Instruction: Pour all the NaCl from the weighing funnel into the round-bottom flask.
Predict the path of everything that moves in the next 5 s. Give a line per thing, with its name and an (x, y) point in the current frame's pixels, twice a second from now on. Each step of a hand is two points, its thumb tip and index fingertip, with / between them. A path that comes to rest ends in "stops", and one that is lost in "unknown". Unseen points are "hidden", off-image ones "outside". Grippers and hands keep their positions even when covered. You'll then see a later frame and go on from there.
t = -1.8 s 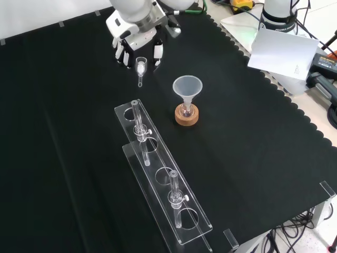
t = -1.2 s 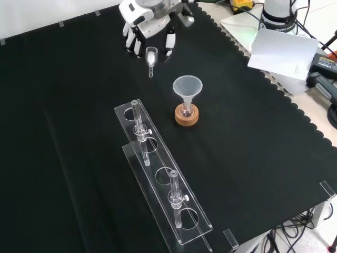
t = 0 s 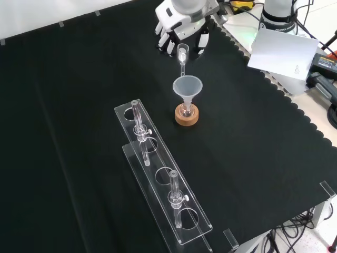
glass weighing funnel: (183, 57) (184, 60) (185, 61) (186, 62) (185, 62) (184, 63) stops
five-fingered robot hand: (199, 54)/(172, 56) (200, 57)/(172, 59) (201, 58)/(173, 60) (202, 59)/(174, 61) (201, 59)/(173, 62) (200, 59)/(172, 62) (200, 60)/(172, 63) (199, 61)/(172, 64) stops

